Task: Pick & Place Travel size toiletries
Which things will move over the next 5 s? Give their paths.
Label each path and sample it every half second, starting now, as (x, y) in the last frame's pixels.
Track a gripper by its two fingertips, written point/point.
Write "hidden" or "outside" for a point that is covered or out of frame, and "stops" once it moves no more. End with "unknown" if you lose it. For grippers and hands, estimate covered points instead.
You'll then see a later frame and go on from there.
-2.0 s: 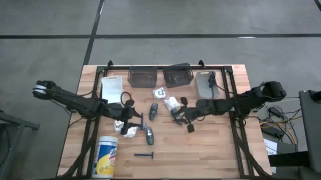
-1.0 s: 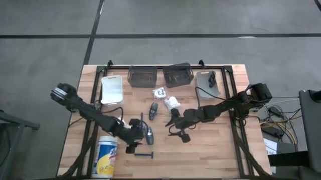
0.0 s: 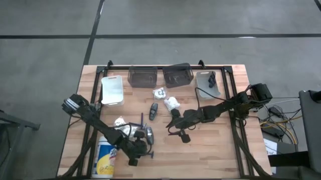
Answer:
blue disposable razor: (144, 155) (143, 149) (139, 135) (140, 116) (140, 98) (138, 90) (135, 87) (131, 85) hidden hidden hidden
robot's left gripper: (146, 151)/(145, 156) (144, 153)/(144, 154) (139, 139)/(138, 141) (139, 116)/(139, 117) (140, 98)/(140, 100) (133, 92)/(134, 93) (122, 90)/(123, 91) (121, 88)/(122, 89) (138, 78)/(139, 79) (145, 70)/(146, 71) (140, 66)/(141, 66)
robot's right gripper: (169, 135)/(166, 128) (169, 135)/(166, 127) (172, 138)/(167, 129) (187, 127)/(182, 116) (196, 124)/(191, 112) (198, 123)/(194, 112) stops

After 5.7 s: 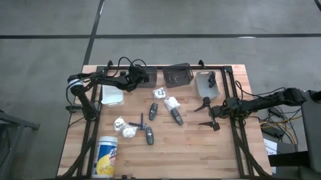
robot's left gripper: (136, 72)/(138, 72) (136, 74)/(137, 74) (136, 72)/(140, 73) (137, 70)/(142, 70) (144, 73)/(148, 75) (153, 91)/(156, 94) (155, 110)/(157, 114) (142, 122)/(145, 125) (140, 119)/(143, 121) stops

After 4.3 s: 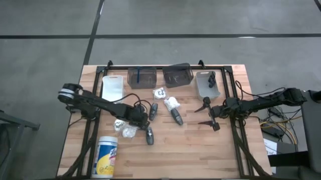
blue disposable razor: hidden hidden hidden hidden hidden (146, 109) (148, 90) hidden hidden hidden hidden
robot's left gripper: (140, 119)/(143, 122) (140, 120)/(143, 121) (140, 120)/(141, 121) (144, 119)/(144, 119) (149, 115)/(150, 115) (154, 99)/(154, 100) (154, 82)/(155, 82) (149, 72)/(150, 72) (146, 66)/(147, 66) (146, 68)/(147, 69) (145, 72)/(146, 72)

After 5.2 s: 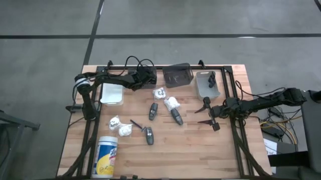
robot's left gripper: (145, 74)/(146, 74) (144, 74)/(146, 74) (143, 74)/(146, 74) (144, 70)/(147, 71) (145, 67)/(148, 68) (152, 74)/(154, 76) (160, 98)/(161, 100) (152, 119)/(152, 122) (145, 124)/(145, 127) (141, 123)/(140, 128) (140, 123)/(139, 129)

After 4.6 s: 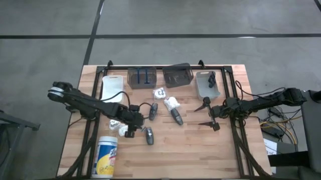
blue disposable razor: (138, 125) (138, 125) (138, 125) (142, 126) (149, 127) (156, 126) (158, 123) (159, 118) (160, 114) stops
robot's left gripper: (140, 123)/(139, 128) (138, 124)/(137, 129) (137, 124)/(137, 128) (138, 125)/(138, 126) (150, 127)/(150, 128) (157, 126)/(157, 127) (159, 122)/(159, 123) (160, 117)/(160, 117) (161, 112)/(161, 112) stops
robot's right gripper: (198, 124)/(194, 112) (198, 123)/(194, 112) (197, 123)/(194, 113) (197, 122)/(195, 114) (197, 122)/(195, 114) (198, 121)/(195, 112) (191, 118)/(189, 108) (172, 118)/(171, 109) (163, 113)/(162, 108) (162, 109)/(162, 108) (162, 108)/(162, 108)

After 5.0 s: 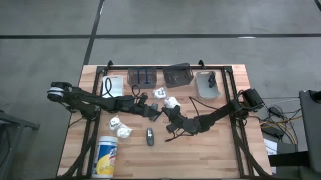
blue disposable razor: (160, 114) (160, 114) (160, 114) (160, 110) (160, 107) (159, 107) (159, 106) (158, 97) (151, 82) (151, 75) (151, 74)
robot's left gripper: (161, 113)/(161, 113) (161, 113)/(161, 113) (161, 113)/(161, 113) (161, 108)/(161, 109) (162, 106)/(162, 107) (162, 105)/(162, 106) (162, 105)/(162, 106) (159, 102)/(159, 106) (154, 114)/(153, 118) (148, 126)/(147, 130) (147, 129)/(146, 132)
robot's right gripper: (162, 108)/(162, 108) (162, 108)/(162, 108) (162, 109)/(162, 107) (169, 112)/(170, 106) (169, 110)/(169, 105) (163, 108)/(163, 105) (163, 106)/(163, 106) (164, 97)/(164, 97) (156, 84)/(156, 84) (150, 72)/(150, 72) (149, 70)/(149, 70)

